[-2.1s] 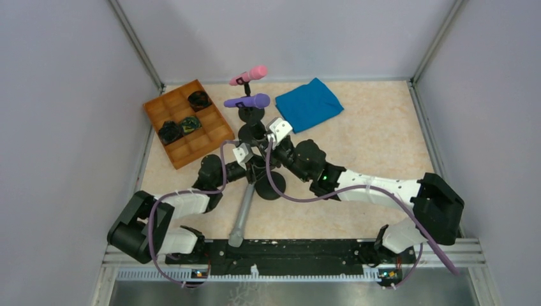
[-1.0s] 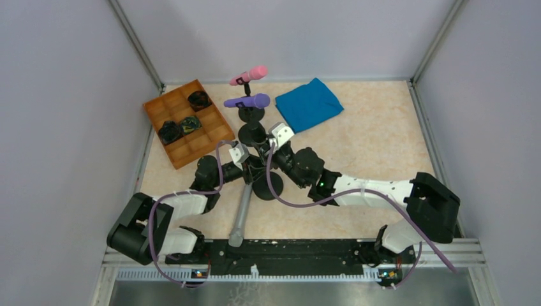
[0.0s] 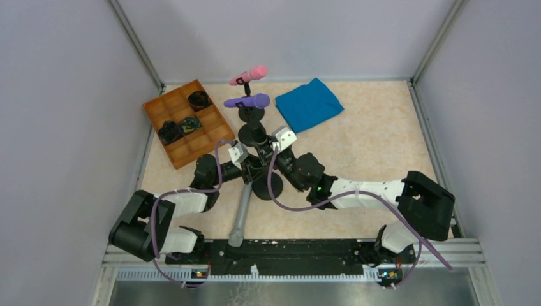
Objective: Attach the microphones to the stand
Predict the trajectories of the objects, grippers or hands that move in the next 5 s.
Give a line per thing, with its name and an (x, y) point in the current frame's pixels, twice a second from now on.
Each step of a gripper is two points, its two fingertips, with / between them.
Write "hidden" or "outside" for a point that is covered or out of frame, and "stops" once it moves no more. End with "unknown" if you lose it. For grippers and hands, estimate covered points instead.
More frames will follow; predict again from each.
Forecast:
black microphone: (265, 145) (260, 150) (255, 151) (255, 151) (254, 151) (250, 151) (247, 151) stops
black round-base microphone stand: (267, 177) (267, 177) (266, 177) (266, 177) (264, 176) (260, 175) (257, 175) stops
robot's left gripper: (268, 160)/(271, 165) (269, 161)/(272, 166) (270, 161)/(272, 166) (268, 160)/(270, 166) (266, 160)/(268, 165) (260, 159)/(263, 164) (256, 158)/(259, 163) (253, 157)/(257, 162) stops
robot's right gripper: (255, 147)/(262, 141) (254, 150)/(260, 144) (252, 153)/(258, 146) (251, 153)/(257, 146) (250, 153)/(255, 146) (246, 155)/(251, 148) (242, 155)/(247, 148) stops

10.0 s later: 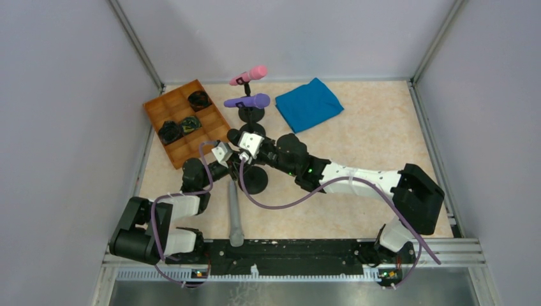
black microphone: (247, 145) (247, 145) (248, 145) (249, 145) (249, 144) (249, 144) (250, 145) (251, 145) (264, 134) (267, 125) (266, 119)
black round-base microphone stand: (252, 171) (253, 171) (253, 171) (253, 171) (253, 171) (253, 171) (254, 171) (254, 171) (265, 159) (268, 151) (267, 145)
robot's left gripper: (253, 154)/(256, 159) (253, 154)/(256, 159) (253, 154)/(256, 159) (253, 154)/(256, 158) (253, 154)/(256, 158) (253, 154)/(256, 158) (254, 154)/(257, 159) (254, 153)/(257, 157) (268, 142)/(271, 146) (270, 128)/(274, 132) (266, 125)/(271, 130)
robot's right gripper: (244, 147)/(247, 138) (245, 147)/(248, 139) (246, 148)/(249, 139) (247, 148)/(250, 140) (247, 149)/(250, 140) (246, 147)/(250, 138) (247, 151)/(254, 134) (275, 154)/(287, 137) (292, 160)/(304, 144) (298, 162)/(311, 147) (298, 162)/(312, 147)

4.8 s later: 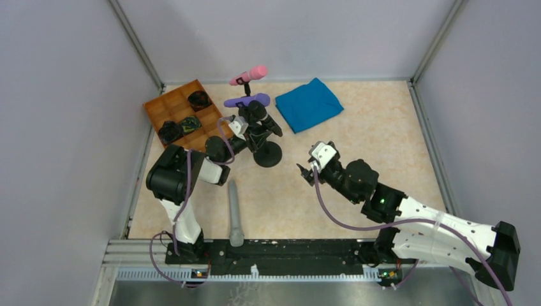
grey microphone: (235, 213) (235, 213) (235, 213) (235, 213) (235, 213) (235, 213) (236, 213) (239, 214) (241, 198) (244, 181) (244, 175)
robot's left gripper: (267, 126)/(271, 130) (260, 122)/(272, 134) (255, 133)/(269, 147) (231, 160)/(250, 159) (221, 185)/(243, 181) (226, 194)/(246, 191) (229, 199)/(247, 197) (238, 195)/(250, 195) (239, 180)/(247, 179) (238, 157)/(248, 155) (230, 147)/(249, 143)
robot's right gripper: (298, 162)/(312, 147) (298, 163)/(312, 148) (301, 165)/(314, 150) (303, 165)/(318, 152) (303, 167)/(318, 154) (303, 167)/(318, 154) (303, 166)/(317, 154) (303, 166)/(317, 154) (304, 165)/(319, 154) (305, 165)/(320, 154) (311, 163)/(327, 152)

